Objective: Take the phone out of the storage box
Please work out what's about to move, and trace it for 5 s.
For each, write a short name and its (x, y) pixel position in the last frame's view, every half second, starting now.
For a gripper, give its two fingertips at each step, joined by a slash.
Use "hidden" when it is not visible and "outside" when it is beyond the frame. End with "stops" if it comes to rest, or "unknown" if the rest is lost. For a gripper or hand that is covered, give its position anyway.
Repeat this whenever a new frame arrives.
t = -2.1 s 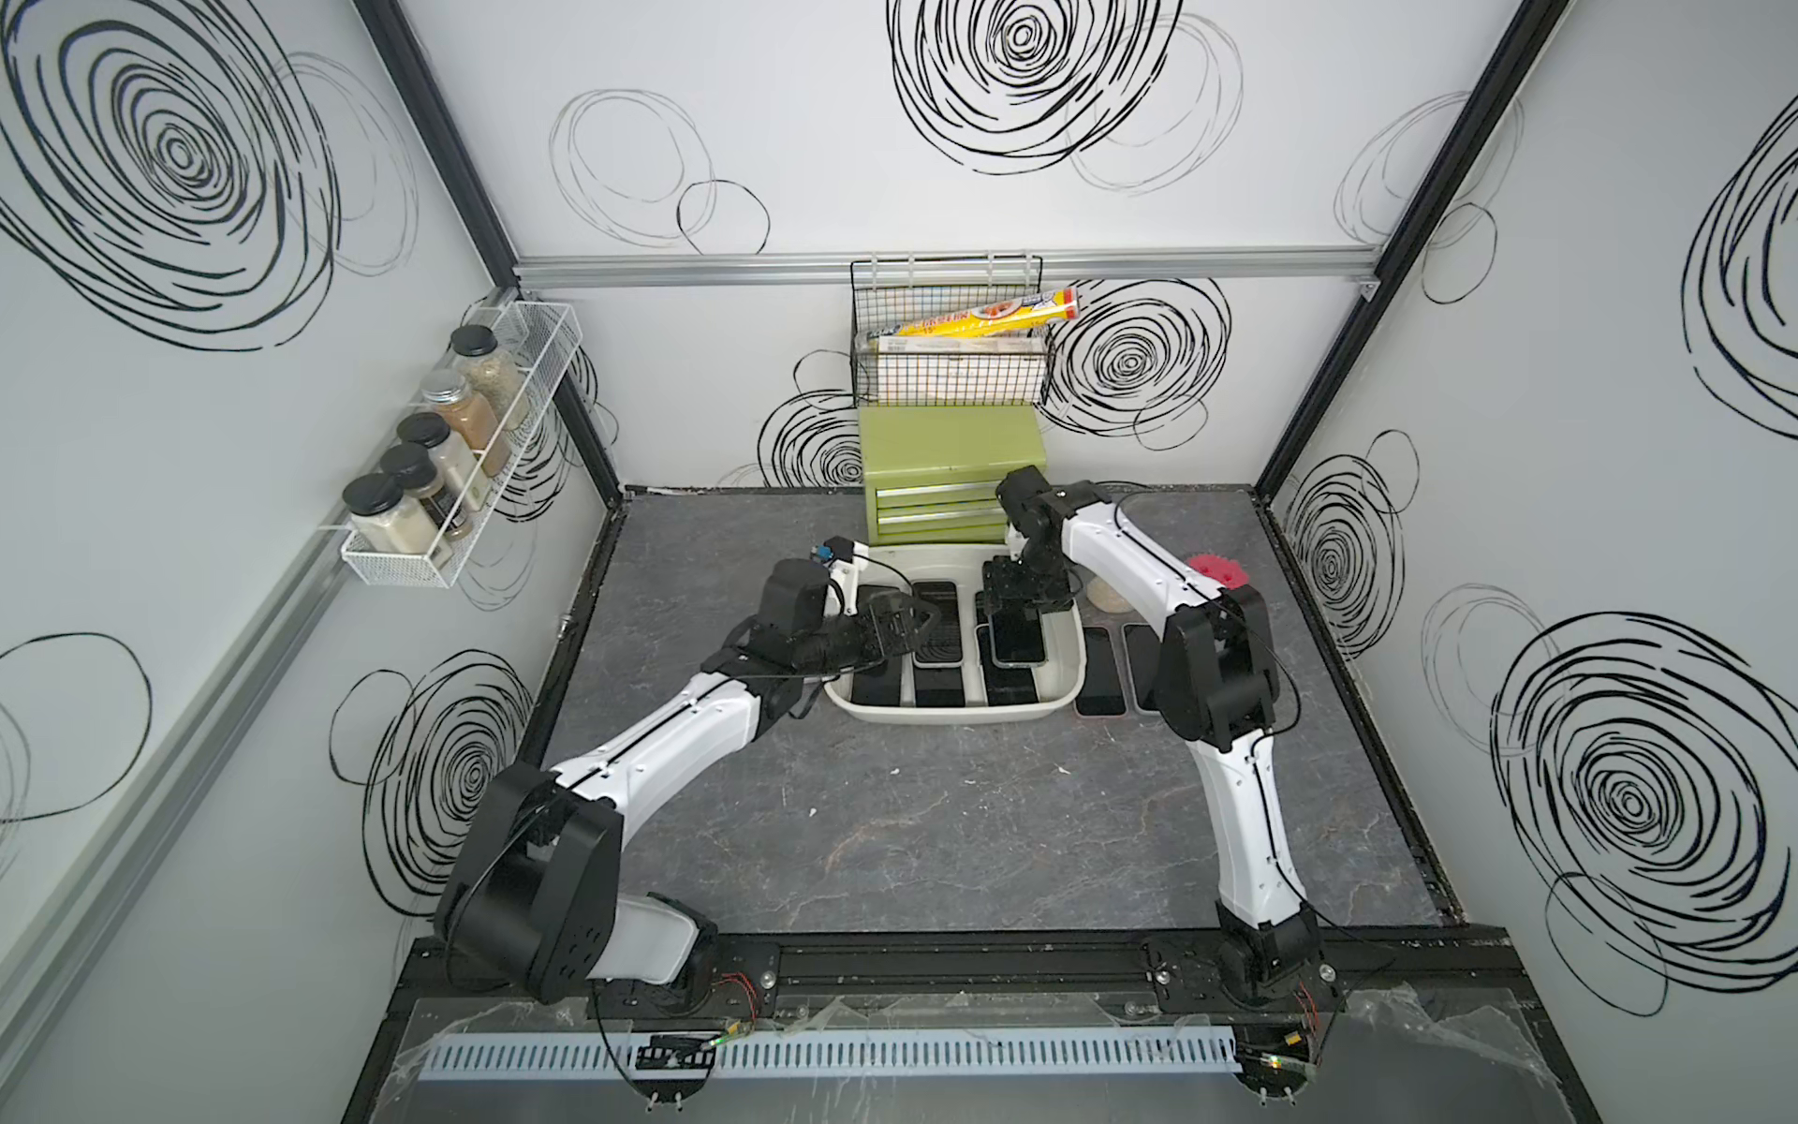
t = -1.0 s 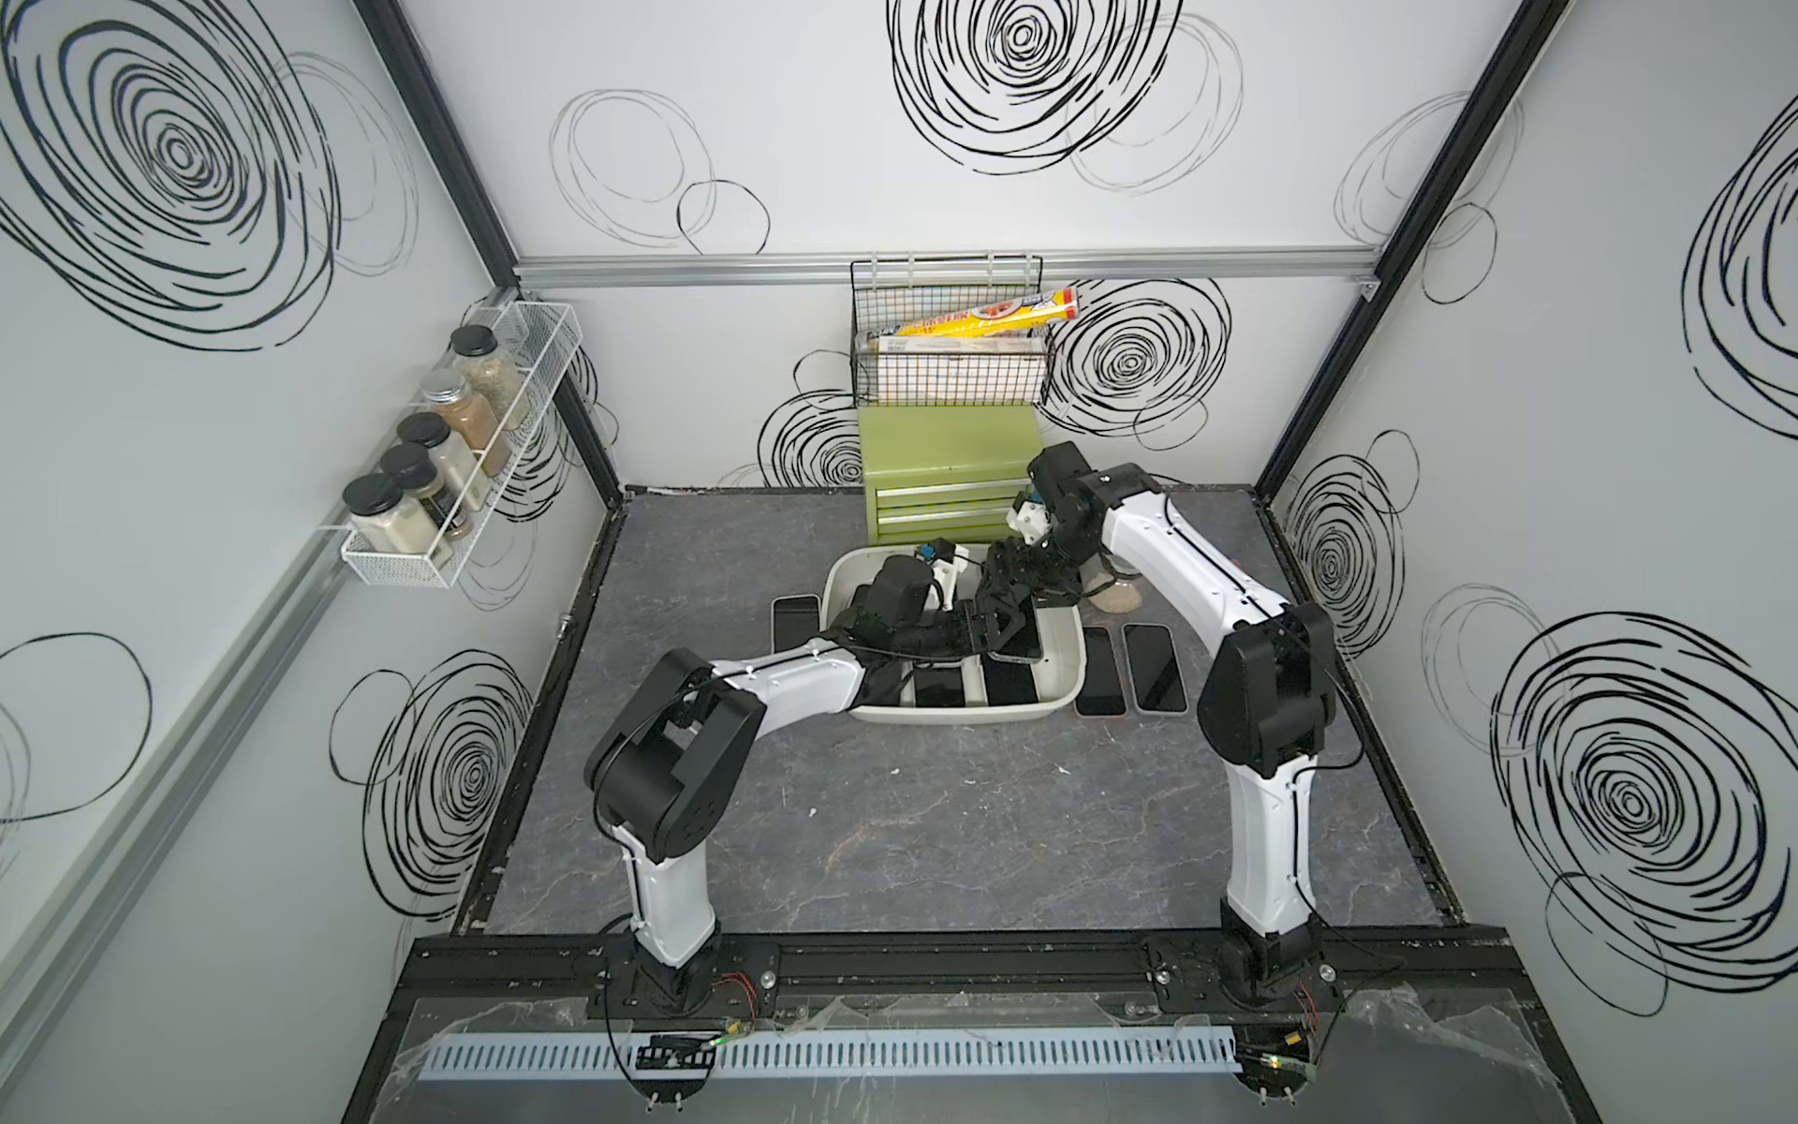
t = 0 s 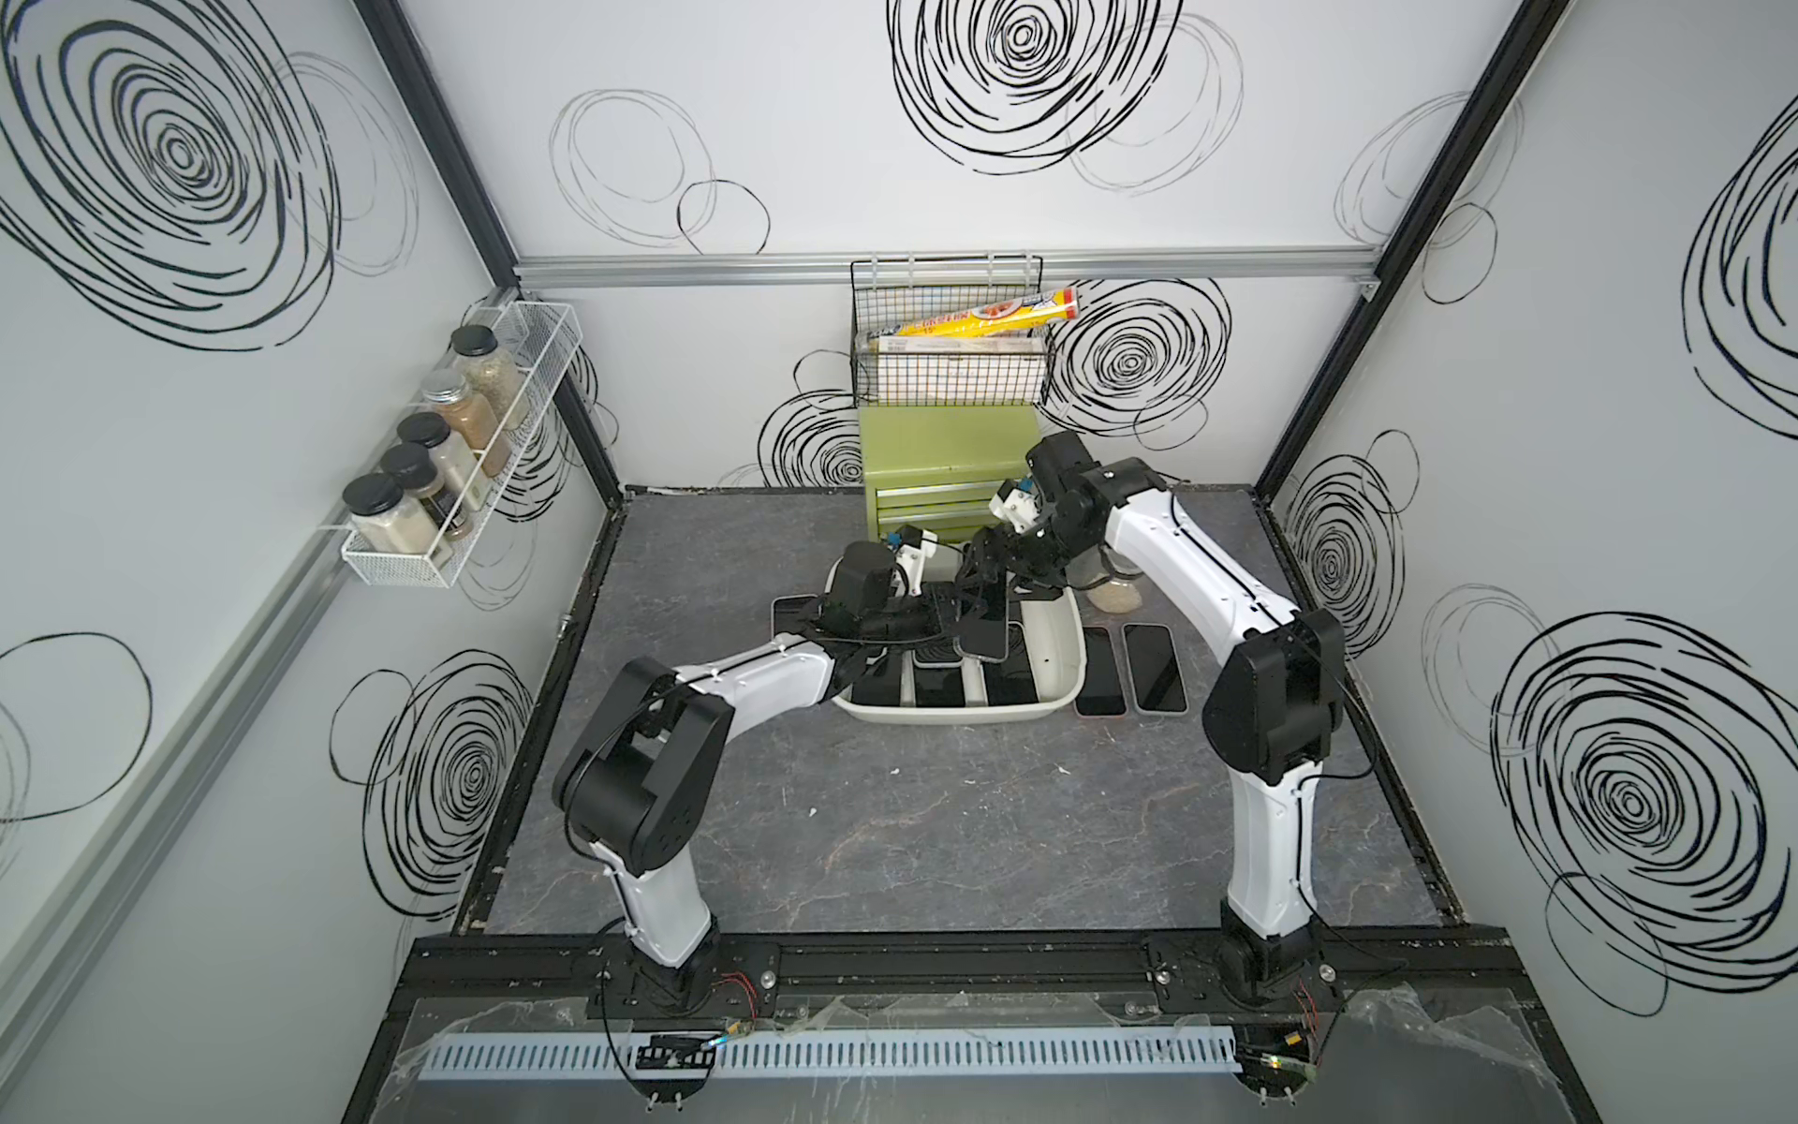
black smartphone: (983, 613) (905, 595) (750, 584) (719, 618) (745, 635) stops
robot's left gripper: (979, 608)/(985, 605) (924, 598)/(928, 595) (750, 595)/(757, 591) (718, 626)/(727, 622) (745, 642)/(752, 638) (732, 644)/(772, 623) (690, 639)/(745, 607) (745, 576)/(805, 549) (757, 590)/(817, 563) stops
robot's right gripper: (961, 581)/(1006, 595) (984, 518)/(1027, 541) (985, 557)/(1030, 578) (988, 582)/(1032, 600) (990, 598)/(1034, 614) (981, 621)/(1035, 625) (980, 638)/(1042, 632) (974, 642)/(1035, 637) stops

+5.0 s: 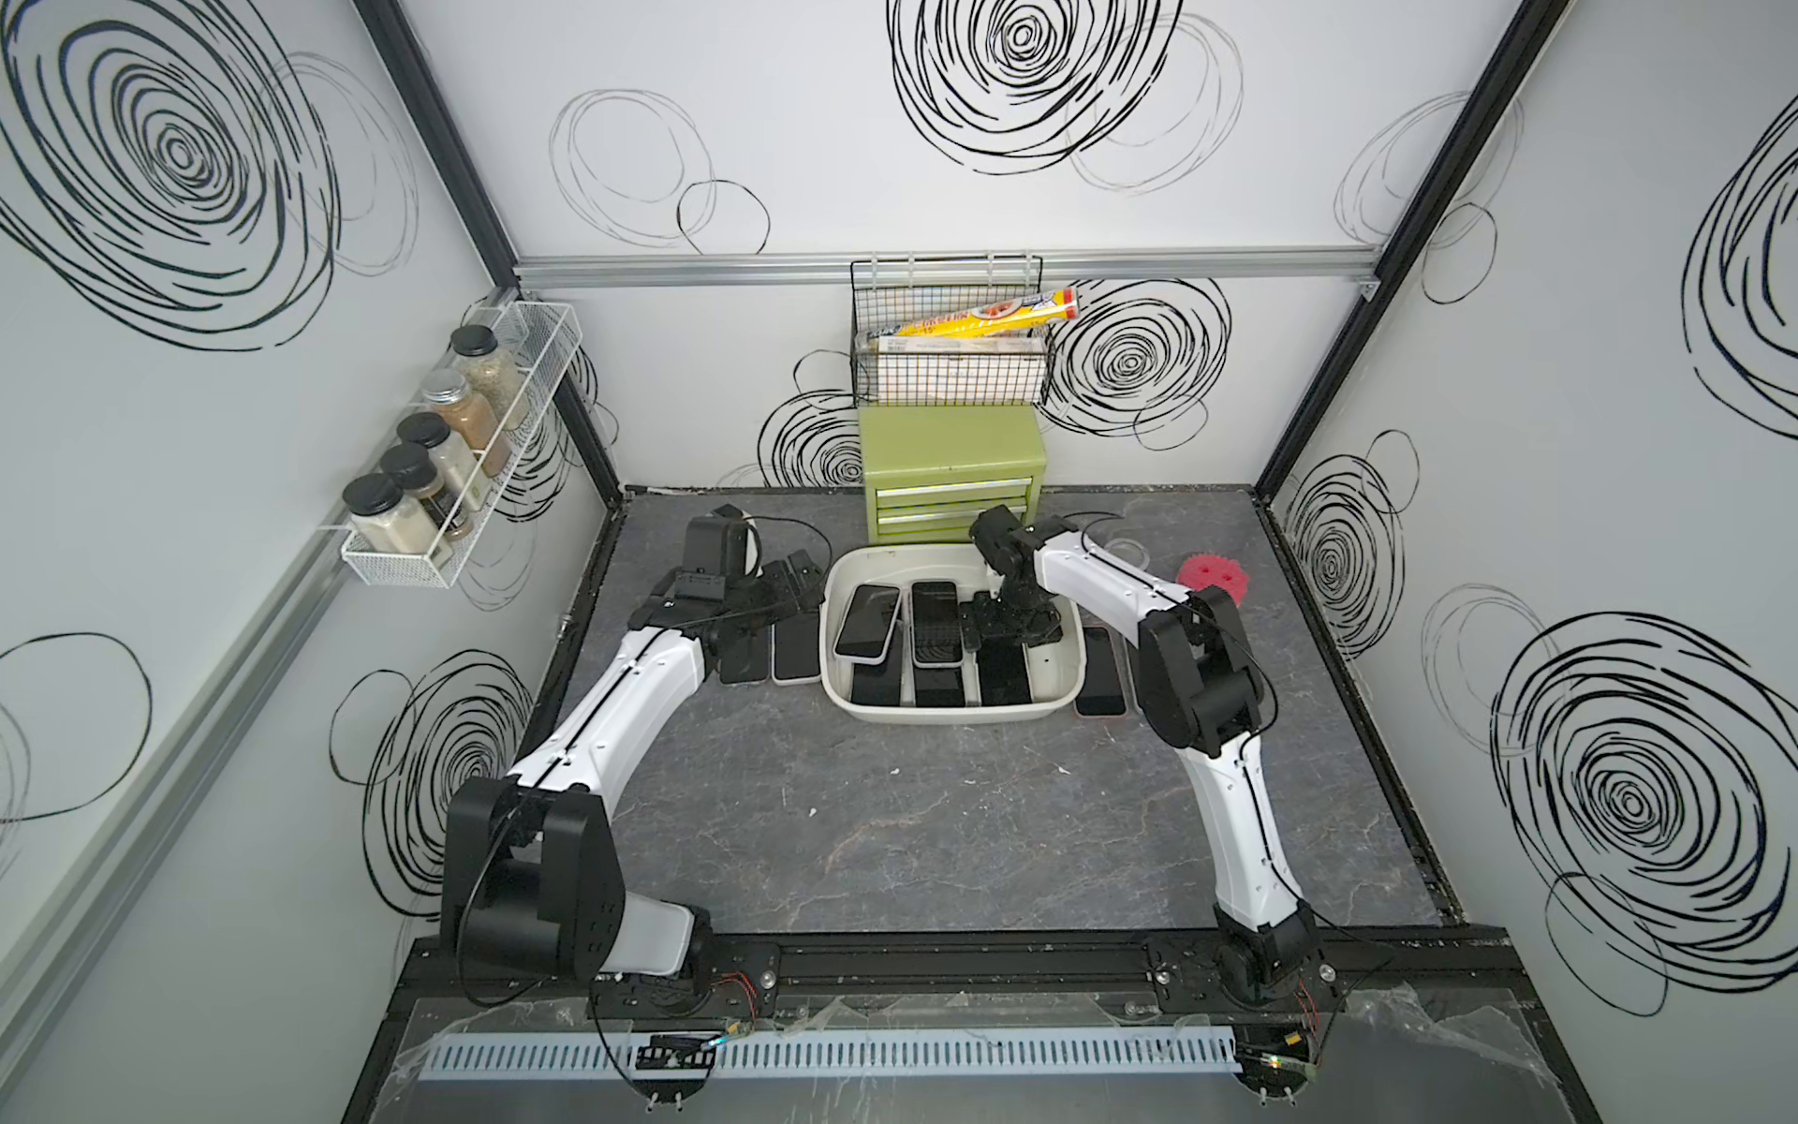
white-edged black smartphone: (1003, 666) (1009, 647) (1016, 628) (1011, 621) (1011, 629) (1003, 635) (988, 635) (924, 649) (863, 695) (801, 742) (805, 737)
robot's left gripper: (763, 602)/(823, 576) (779, 602)/(837, 577) (887, 617)/(940, 604) (971, 664)/(1021, 657) (993, 621)/(1032, 613) (1001, 626)/(1010, 623) (994, 624)/(1002, 621) (919, 646)/(926, 643) (792, 710)/(801, 705) (793, 741)/(802, 736) (805, 742)/(813, 736)
robot's right gripper: (971, 649)/(1030, 645) (979, 647)/(1027, 642) (985, 596)/(1034, 594) (976, 591)/(1023, 596) (974, 596)/(1021, 603) (972, 596)/(1016, 603) (963, 587)/(1011, 599) (962, 511)/(1008, 538) (963, 537)/(1009, 559) (965, 563)/(1011, 583) (966, 601)/(1017, 618)

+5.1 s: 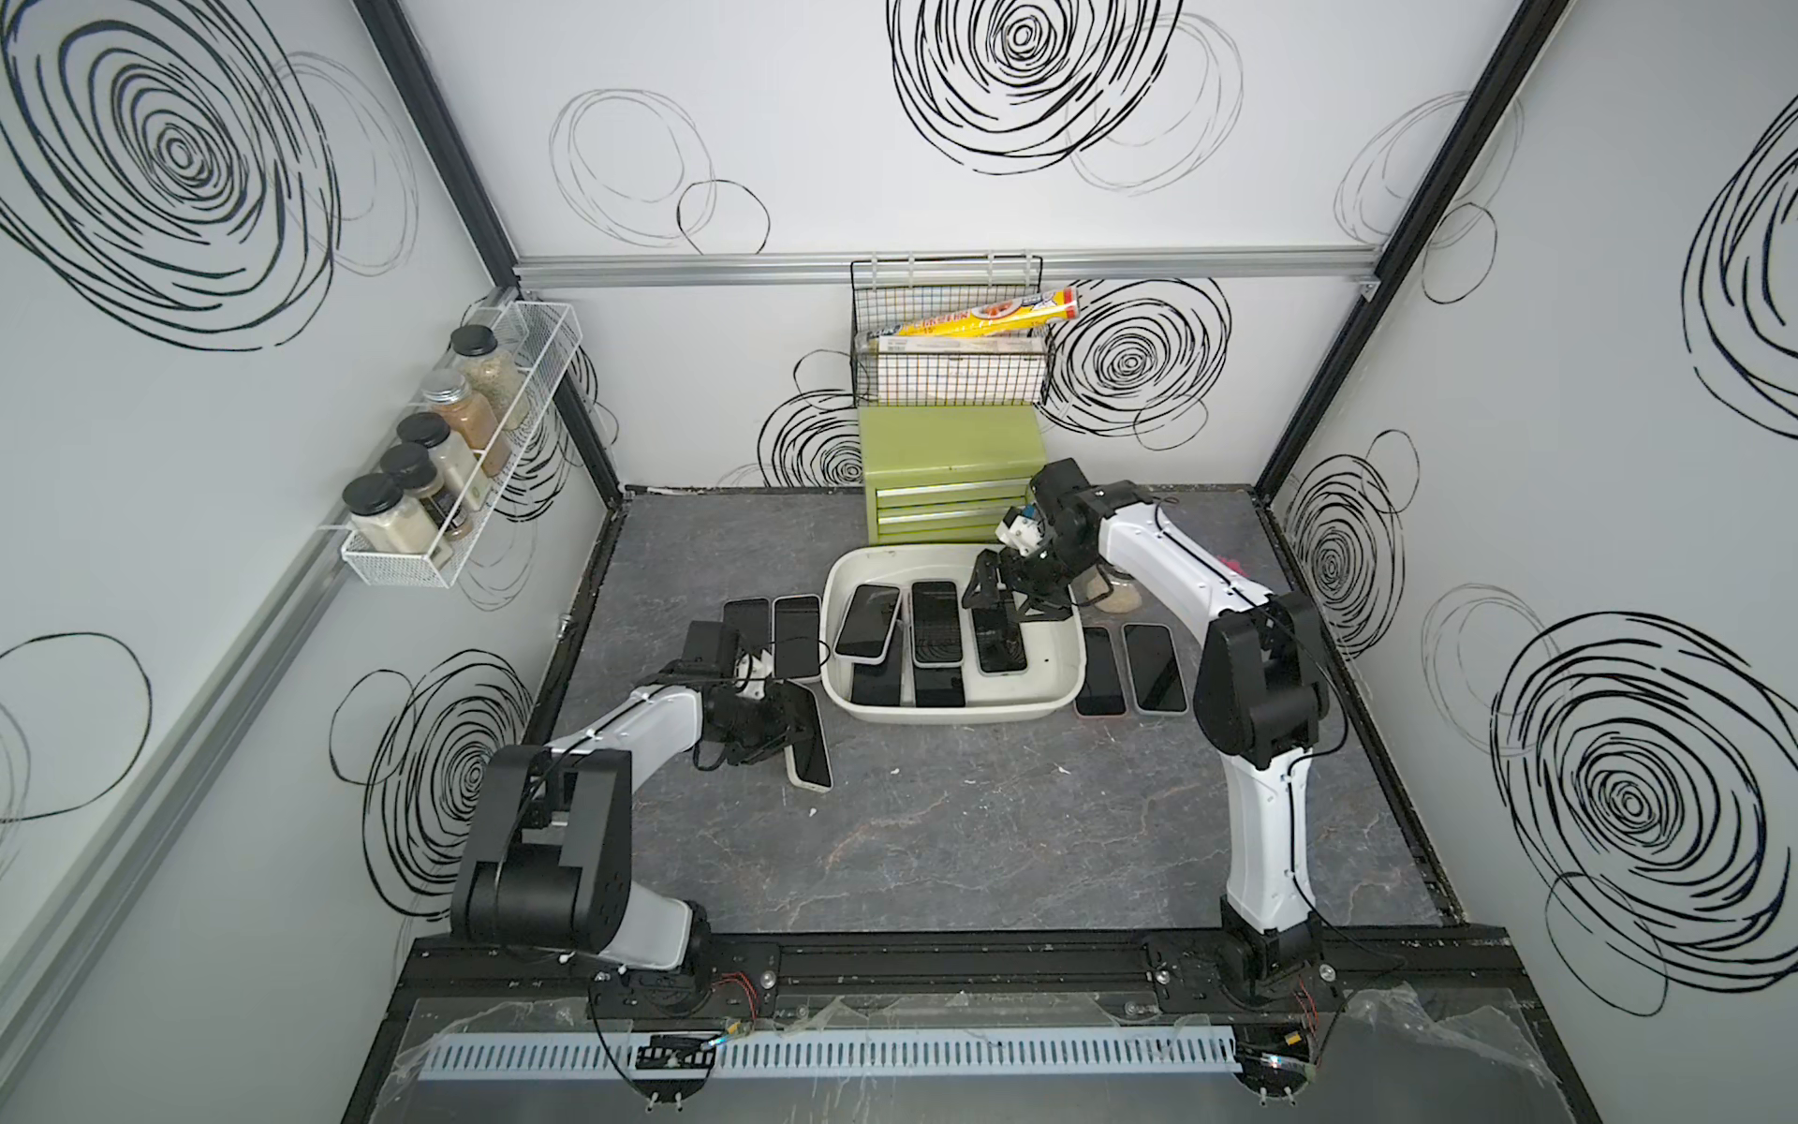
robot's left gripper: (806, 741)/(815, 736) (791, 732)/(829, 713) (749, 736)/(803, 711) (772, 667)/(829, 641) (774, 673)/(831, 646) (777, 675)/(834, 648) (857, 645)/(908, 629) (939, 644)/(987, 634) (968, 630)/(1000, 622) (989, 624)/(996, 622) (978, 639)/(985, 637)
robot's right gripper: (964, 604)/(1017, 619) (966, 613)/(1020, 626) (972, 619)/(1031, 625) (969, 631)/(1029, 625) (973, 628)/(1032, 620) (977, 633)/(1022, 626) (974, 615)/(1019, 616) (974, 582)/(1019, 588) (967, 603)/(1011, 610) (963, 599)/(1005, 610) (955, 562)/(999, 586)

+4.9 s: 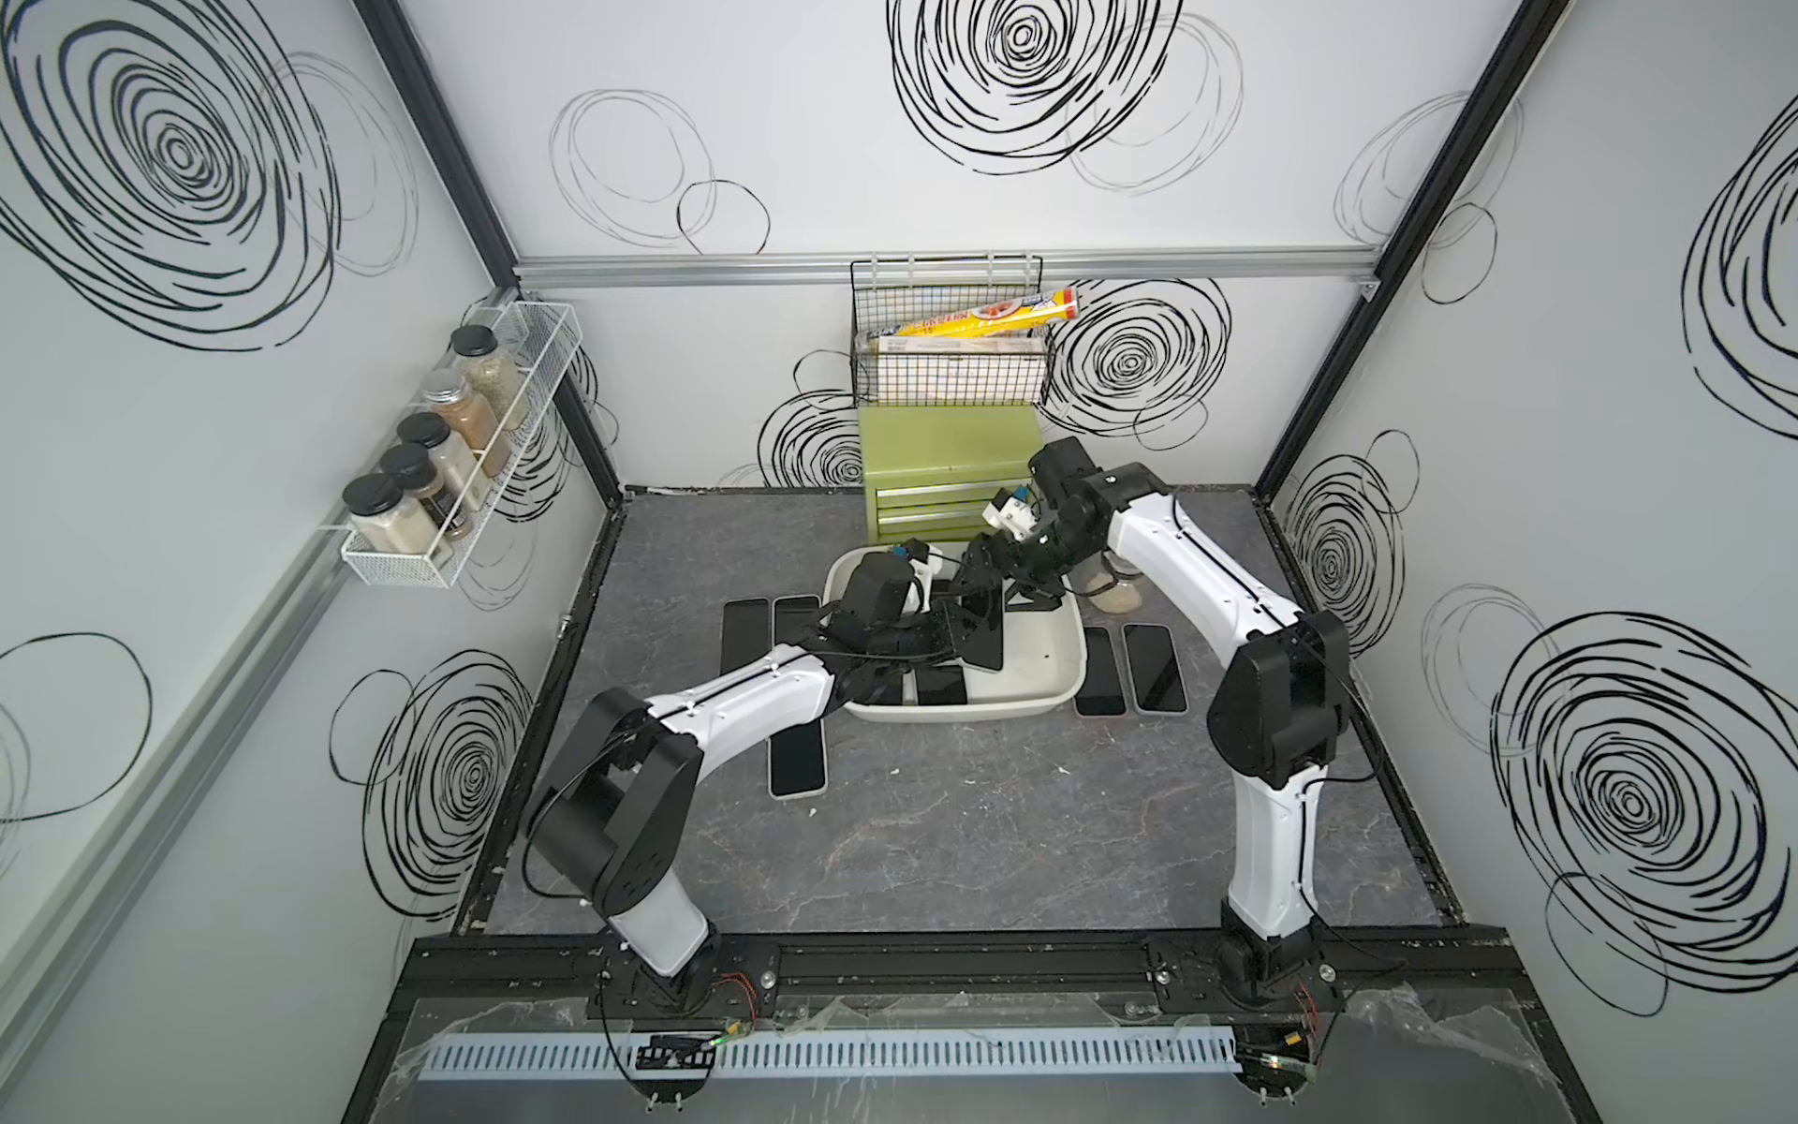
black smartphone: (980, 621) (936, 694) (892, 768) (871, 806) (880, 794) stops
robot's left gripper: (982, 630)/(989, 628) (917, 702)/(923, 700) (829, 811)/(836, 805) (876, 810)/(885, 806) (875, 806)/(884, 802) (851, 814)/(885, 804) (834, 782)/(881, 769) (819, 699)/(880, 679) (810, 707)/(871, 685) (802, 711)/(861, 688) (799, 715)/(859, 692)
robot's right gripper: (953, 589)/(999, 606) (964, 503)/(1001, 534) (963, 546)/(1001, 576) (967, 549)/(1006, 576) (970, 565)/(1012, 590) (961, 591)/(1006, 613) (958, 603)/(1008, 620) (910, 624)/(971, 616) stops

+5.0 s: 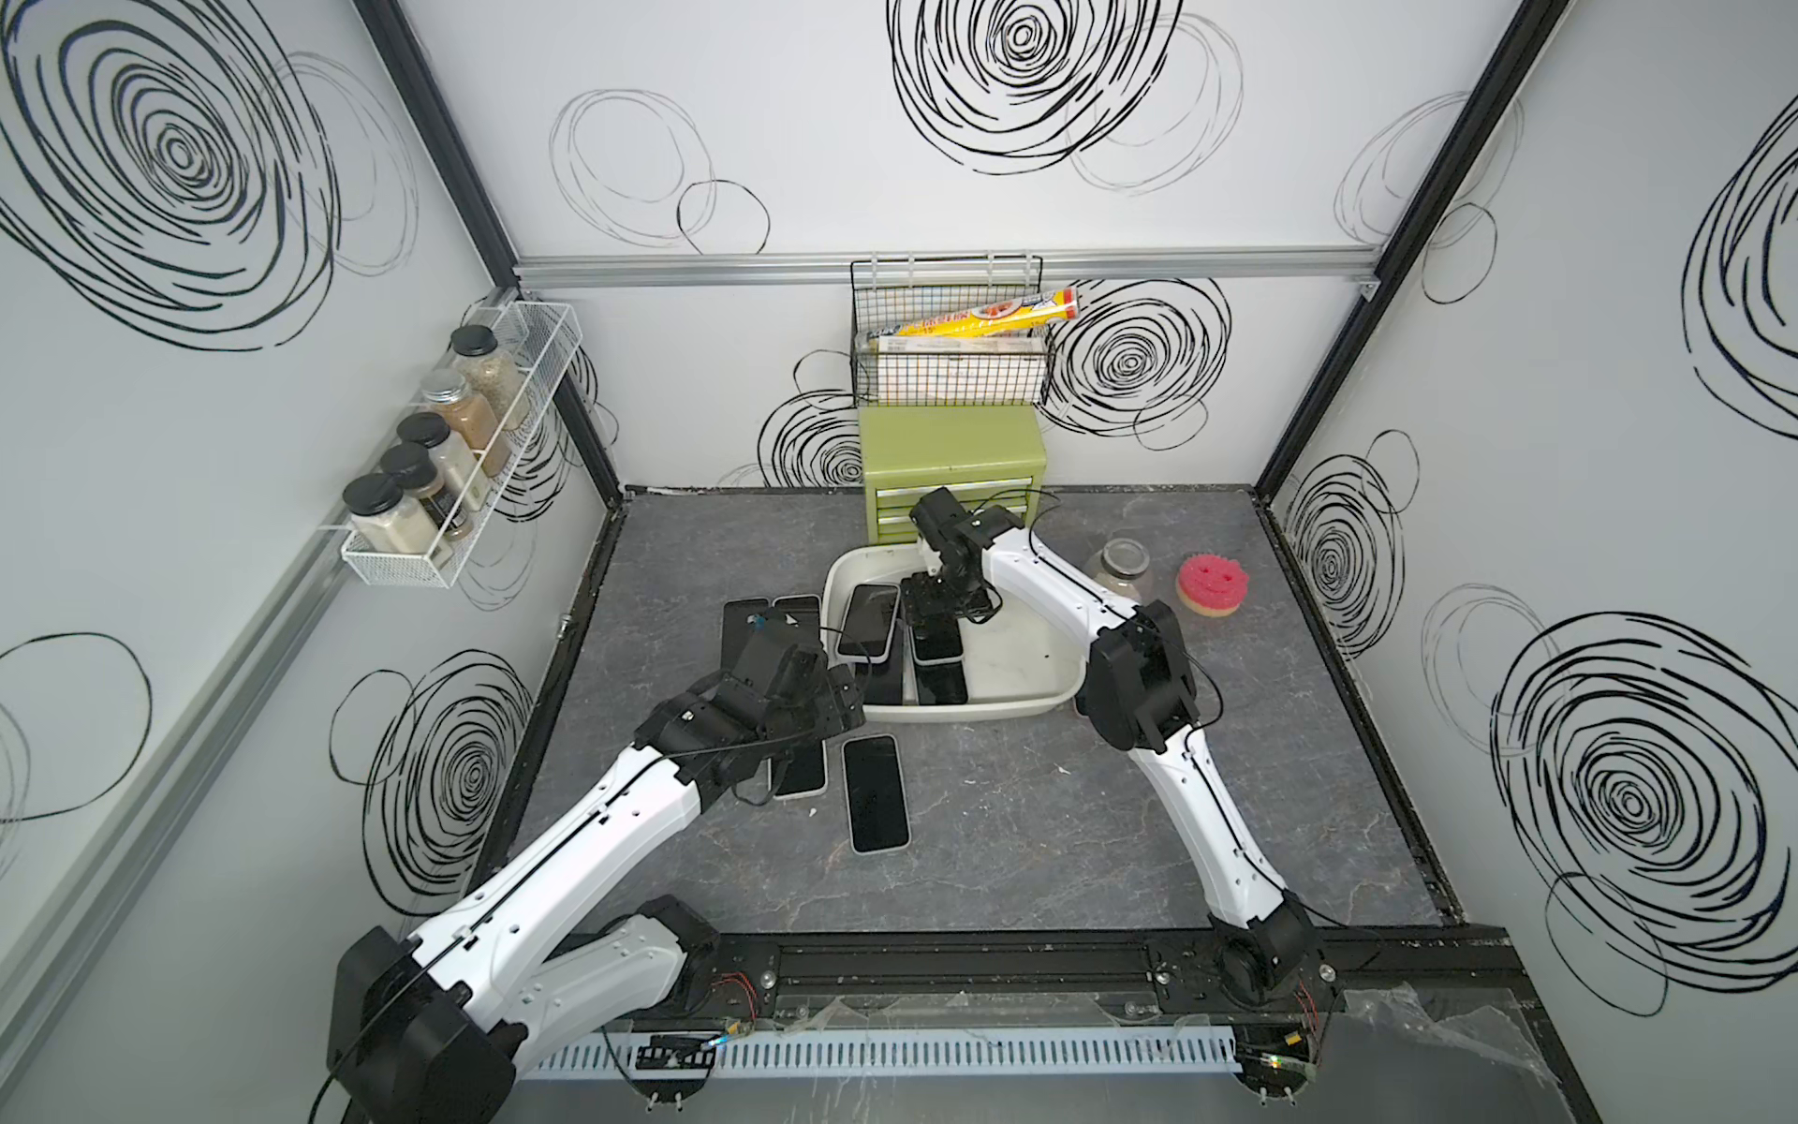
robot's left gripper: (800, 715)/(859, 692) (803, 710)/(862, 689) (806, 712)/(864, 691) (806, 712)/(863, 691) (805, 715)/(863, 694) (801, 720)/(859, 698) (800, 718)/(857, 697) (813, 711)/(868, 691) (857, 701)/(904, 683) (887, 673)/(933, 658) (867, 634)/(912, 616)

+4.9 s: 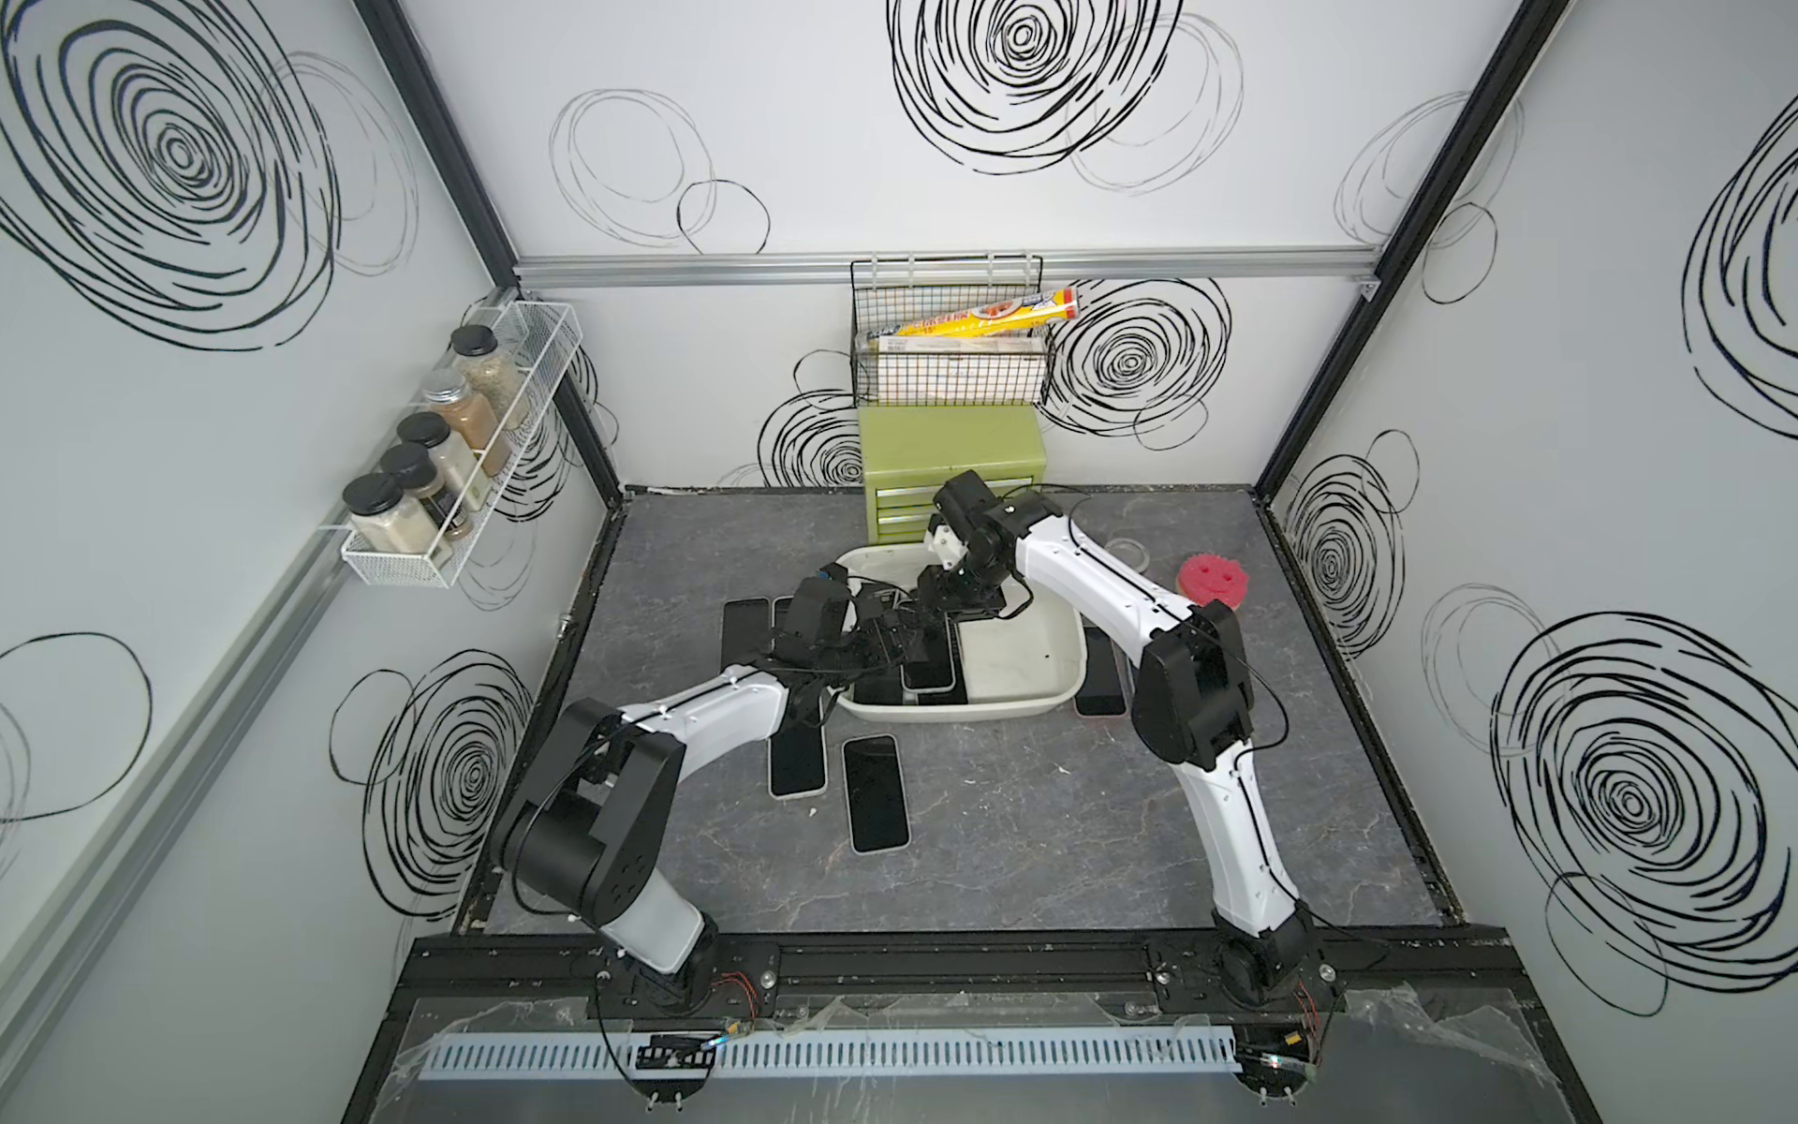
robot's left gripper: (877, 649)/(921, 631) (906, 619)/(961, 608) (888, 670)/(954, 660) (907, 675)/(972, 667) (901, 675)/(966, 669) (903, 675)/(969, 673) (908, 674)/(960, 674) (901, 683)/(954, 683) (898, 664)/(950, 661) (881, 671)/(942, 661) (882, 673)/(942, 659)
robot's right gripper: (919, 620)/(954, 619) (982, 590)/(1032, 597) (1001, 587)/(1054, 593) (1005, 592)/(1057, 595) (1010, 597)/(1060, 600) (1009, 605)/(1058, 607) (1007, 602)/(1054, 604) (983, 594)/(1024, 600) (959, 609)/(995, 623) (966, 637)/(1001, 647) (955, 650)/(982, 661)

